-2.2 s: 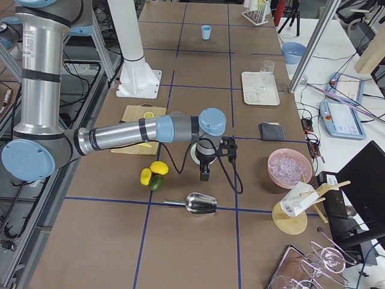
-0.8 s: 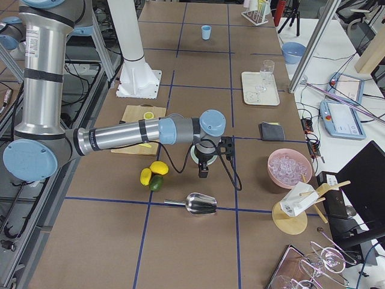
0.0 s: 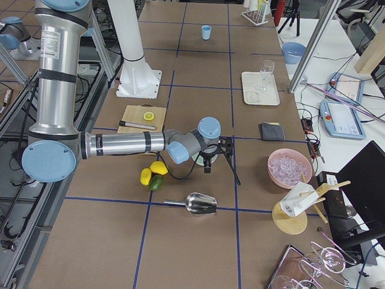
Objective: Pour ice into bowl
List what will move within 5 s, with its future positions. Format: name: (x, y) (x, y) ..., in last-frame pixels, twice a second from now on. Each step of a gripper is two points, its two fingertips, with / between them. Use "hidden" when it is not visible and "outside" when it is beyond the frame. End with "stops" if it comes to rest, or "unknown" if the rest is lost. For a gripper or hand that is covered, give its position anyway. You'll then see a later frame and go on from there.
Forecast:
pale green bowl: (204, 155) (204, 155) (204, 155) (205, 152) (207, 136) (205, 108) (203, 81) (203, 73) stops
robot's right gripper: (206, 152)/(207, 169) (204, 153)/(204, 169) (202, 155)/(203, 169) (202, 163)/(202, 165) (206, 143)/(206, 144) (207, 107)/(207, 108) (200, 82)/(200, 82) (200, 76)/(199, 77) stops

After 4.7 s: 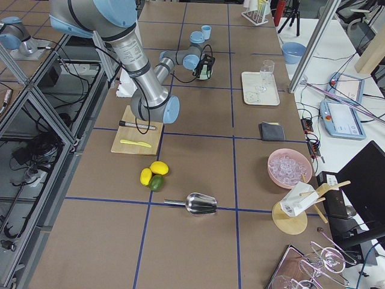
robot's left gripper: outside outside outside (212, 1)/(209, 5) (208, 1)/(206, 6) (205, 9)/(204, 14) (203, 13)/(202, 18) (200, 20)/(199, 25) (200, 24)/(199, 30) (200, 26)/(200, 32) (201, 27)/(201, 33)
robot's right gripper: (199, 76)/(198, 78) (202, 71)/(197, 78) (209, 68)/(203, 79) (215, 74)/(209, 86) (216, 76)/(210, 88) (216, 77)/(210, 88) (216, 76)/(211, 88) (219, 76)/(214, 88) stops

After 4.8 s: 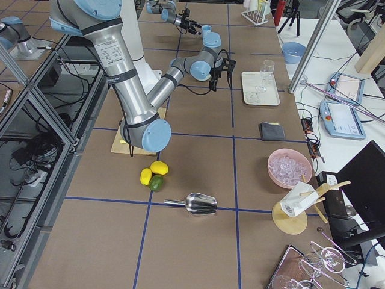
light blue cup: (206, 33) (206, 33) (206, 32) (206, 32) (207, 32) (207, 31) (209, 32) (212, 34) (215, 35) (215, 38) hidden
robot's left gripper: (201, 26)/(201, 33) (201, 28)/(201, 34) (203, 28)/(203, 35) (204, 28)/(204, 35) (206, 28)/(206, 35) (207, 29)/(208, 35) (209, 29)/(210, 35) (211, 30)/(212, 34) (218, 34)/(218, 39) (220, 37)/(219, 43) (217, 44)/(213, 50)
robot's right gripper: (219, 78)/(214, 90) (219, 78)/(214, 90) (219, 78)/(214, 91) (219, 78)/(214, 91) (219, 78)/(214, 91) (219, 78)/(214, 90) (219, 78)/(214, 91) (218, 79)/(214, 92) (218, 80)/(214, 92) (220, 81)/(215, 93) (221, 86)/(216, 99)

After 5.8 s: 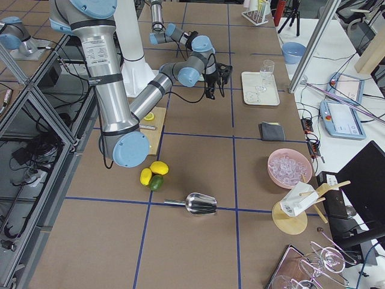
light blue cup: hidden hidden hidden hidden hidden hidden hidden (209, 35) (207, 30) stops
robot's left gripper: (214, 52)/(209, 60) (214, 52)/(209, 60) (212, 55)/(208, 60) (213, 56)/(209, 59) (213, 55)/(209, 58) (215, 48)/(210, 56) (215, 42)/(212, 50) (214, 35)/(212, 41) (211, 26)/(210, 31) stops

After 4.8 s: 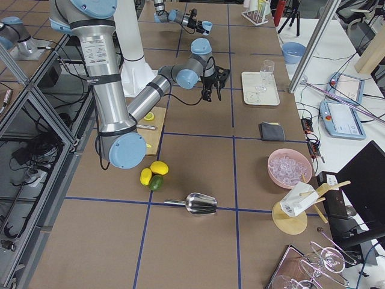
robot's left gripper: (209, 27)/(209, 32) (209, 29)/(208, 33) (209, 29)/(208, 33) (209, 30)/(208, 34) (208, 29)/(207, 35) (206, 29)/(204, 35) (201, 29)/(199, 34) (196, 28)/(193, 33) (192, 21)/(187, 27) (194, 18)/(189, 23) (204, 13)/(200, 18)
robot's right gripper: (216, 88)/(210, 101) (216, 87)/(209, 100) (216, 87)/(209, 100) (216, 86)/(209, 100) (216, 86)/(209, 99) (216, 85)/(209, 99) (215, 83)/(209, 96) (215, 80)/(208, 94) (212, 76)/(206, 89) (202, 71)/(196, 84) (195, 70)/(190, 82)

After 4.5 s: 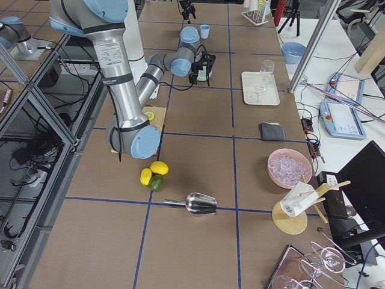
pale green bowl: (203, 73) (203, 73) (203, 73) (202, 73) (202, 73) (202, 73) (202, 73) (202, 73) (202, 74) (205, 92) (207, 111)
robot's left gripper: (195, 18)/(189, 23) (204, 13)/(200, 18) (211, 2)/(207, 7) outside/(208, 2) stops
robot's right gripper: (201, 71)/(196, 84) (195, 70)/(191, 82) (198, 70)/(194, 81) (199, 70)/(196, 80) (199, 71)/(196, 81) (200, 73)/(197, 82) (198, 79)/(198, 81) (198, 78)/(198, 79) (199, 80)/(199, 81) (203, 97)/(203, 98) (207, 121)/(207, 121)

